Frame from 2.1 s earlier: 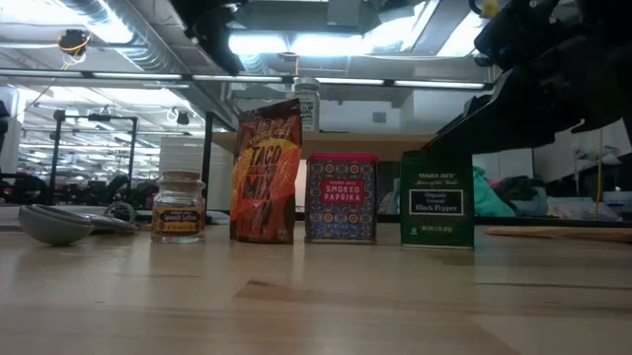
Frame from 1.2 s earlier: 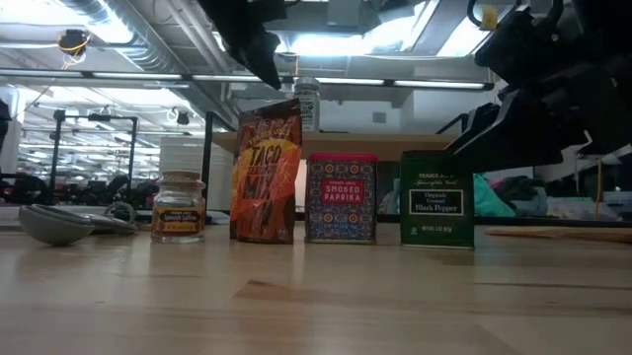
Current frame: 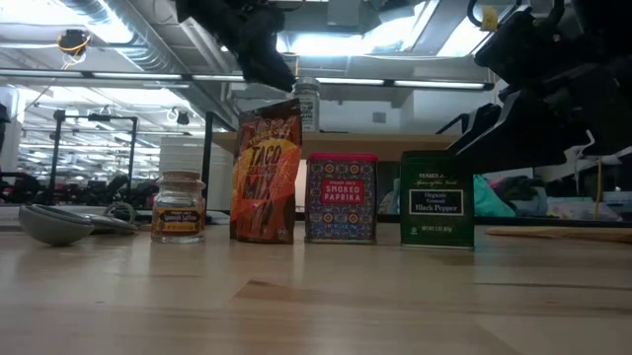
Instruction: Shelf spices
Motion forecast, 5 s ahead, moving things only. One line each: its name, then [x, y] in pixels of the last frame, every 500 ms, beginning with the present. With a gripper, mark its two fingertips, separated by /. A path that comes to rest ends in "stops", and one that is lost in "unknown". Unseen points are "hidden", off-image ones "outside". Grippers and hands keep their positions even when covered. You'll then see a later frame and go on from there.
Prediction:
white-lidded seasoning jar: [305, 106] [307, 106] [312, 105] [318, 104] stops
robot's left gripper: [288, 89]/[291, 82] [292, 85]/[294, 79] [291, 85]/[295, 79] [293, 85]/[299, 75] [315, 57]/[318, 47] [318, 59]/[322, 48] [318, 58]/[324, 48] [318, 57]/[325, 47] [317, 59]/[327, 44] [314, 63]/[324, 48] [308, 71]/[322, 51]
robot's right gripper: [443, 173]/[430, 171] [447, 174]/[432, 174] [447, 176]/[432, 175] [425, 156]/[407, 153] [421, 154]/[397, 150] [421, 154]/[397, 151] [421, 154]/[397, 150] [421, 153]/[396, 149] [412, 143]/[388, 135] [413, 145]/[389, 137] [416, 147]/[390, 139]

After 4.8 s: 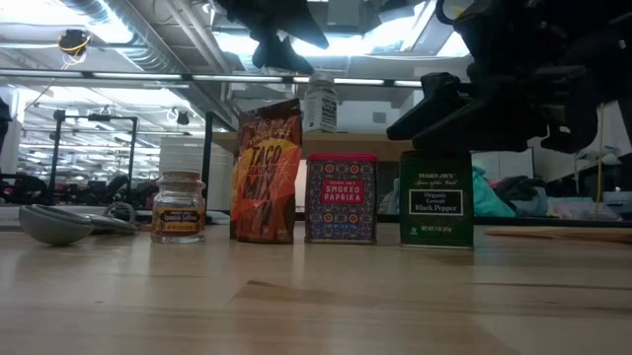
white-lidded seasoning jar: [321, 104] [321, 104] [321, 104] [321, 104] [330, 102] [329, 102] [331, 101] [298, 58] [238, 40] [170, 86] [163, 126]
robot's left gripper: [310, 70]/[323, 49] [296, 92]/[311, 77] [291, 103]/[309, 86] [297, 95]/[315, 80] [310, 119]/[330, 115] [317, 113]/[338, 111] [328, 115]/[338, 115] [315, 72]/[325, 68] [239, 39]/[249, 33] [177, 102]/[185, 94] [176, 145]/[181, 136]
robot's right gripper: [413, 146]/[389, 137] [418, 149]/[391, 141] [419, 150]/[392, 142] [419, 151]/[392, 142] [415, 126]/[401, 115] [425, 110]/[411, 101] [427, 114]/[412, 104] [435, 130]/[419, 118] [432, 123]/[417, 114] [421, 91]/[410, 96] [413, 65]/[403, 77]

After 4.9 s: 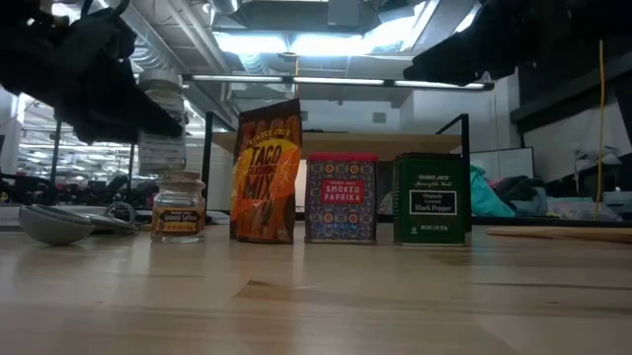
white-lidded seasoning jar: [162, 122] [170, 141] [182, 163] [195, 182] stops
green black pepper tin: [430, 199] [430, 199] [430, 199] [430, 199] [430, 199] [430, 199] [430, 199] [430, 199] [422, 194] [405, 125] [369, 70]
robot's left gripper: [176, 140]/[182, 130] [183, 158]/[186, 149] [201, 183]/[203, 179] [206, 197]/[210, 193] [211, 193]/[219, 183] [231, 112]/[235, 95] [218, 69]/[220, 50] [215, 65]/[216, 47] stops
robot's right gripper: [412, 66]/[403, 77] [415, 62]/[404, 75] [419, 61]/[405, 75] [419, 62]/[405, 76] [419, 62]/[405, 76] [433, 92]/[418, 103] [474, 148]/[458, 164] [442, 195]/[430, 201] [409, 208]/[407, 209] [383, 134]/[383, 136] [363, 68]/[364, 71]

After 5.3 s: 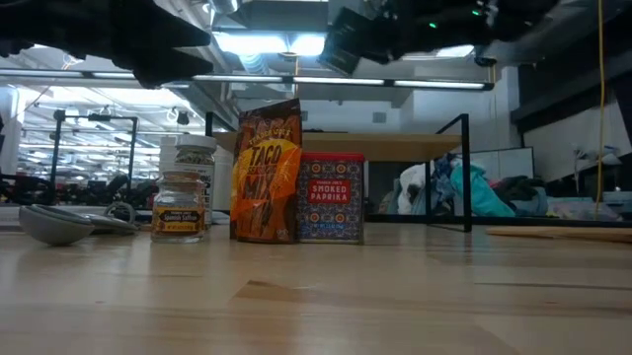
green black pepper tin: [345, 41] [284, 66] [267, 102] [267, 118] stops
robot's left gripper: [212, 64]/[209, 40] [205, 68]/[198, 41] [199, 83]/[189, 58] [198, 87]/[188, 63] [198, 88]/[187, 64] [198, 88]/[188, 63] [198, 86]/[187, 65] [195, 97]/[181, 84] [194, 98]/[181, 86] [196, 93]/[184, 76] [199, 84]/[187, 64]
robot's right gripper: [333, 42]/[333, 45] [274, 66]/[275, 69] [257, 105]/[259, 106] [259, 117]/[262, 117] [258, 115]/[264, 115] [257, 85]/[261, 91] [321, 56]/[313, 77] [376, 67]/[364, 87] [489, 102]/[472, 93] [436, 127]/[433, 128] [399, 140]/[399, 154]

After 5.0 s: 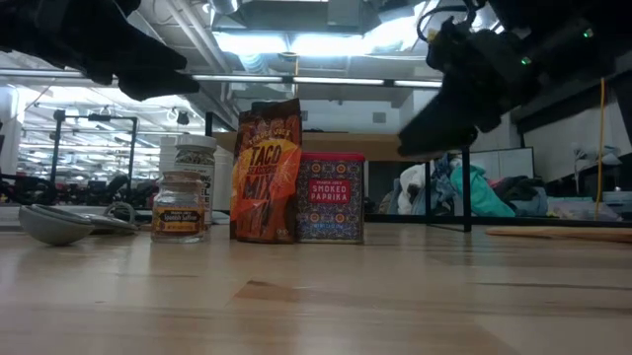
smoked paprika tin: [330, 198] [330, 198] [324, 198] [300, 196] [297, 196] [285, 195] [281, 194] [278, 194] [276, 185] [276, 148] [274, 98]
orange taco seasoning packet: [266, 174] [266, 174] [262, 173] [236, 172] [236, 172] [219, 172] [215, 172] [210, 171] stops
orange taco seasoning packet: hidden hidden hidden [265, 180] [265, 180] [265, 180] [265, 180] [265, 180] [265, 180] [263, 181] [262, 198]
robot's right gripper: [399, 140]/[399, 154] [382, 170]/[383, 180] [356, 189]/[355, 200] [325, 190]/[328, 195] [315, 176]/[312, 186] [322, 172]/[314, 187] [309, 158]/[302, 173] [303, 193]/[296, 203] [277, 189]/[271, 198] [276, 138]/[271, 149] [270, 92]/[271, 100]

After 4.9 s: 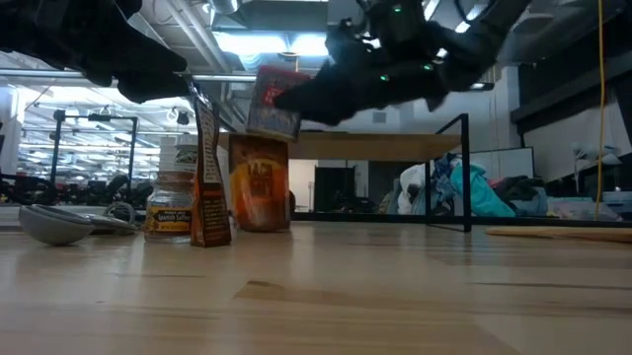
smoked paprika tin: [278, 104] [271, 92] [271, 95] [269, 101] [267, 106] [267, 108] stops
orange taco seasoning packet: [260, 183] [266, 217] stops
robot's right gripper: [275, 101]/[276, 109] [262, 70]/[263, 75] [264, 105]/[266, 108] [263, 103]/[264, 105] [262, 103]/[267, 104] [263, 104]/[269, 103] [263, 104]/[269, 104] [263, 106]/[270, 106] [264, 103]/[275, 102] [263, 97]/[274, 97] [295, 60]/[297, 68]

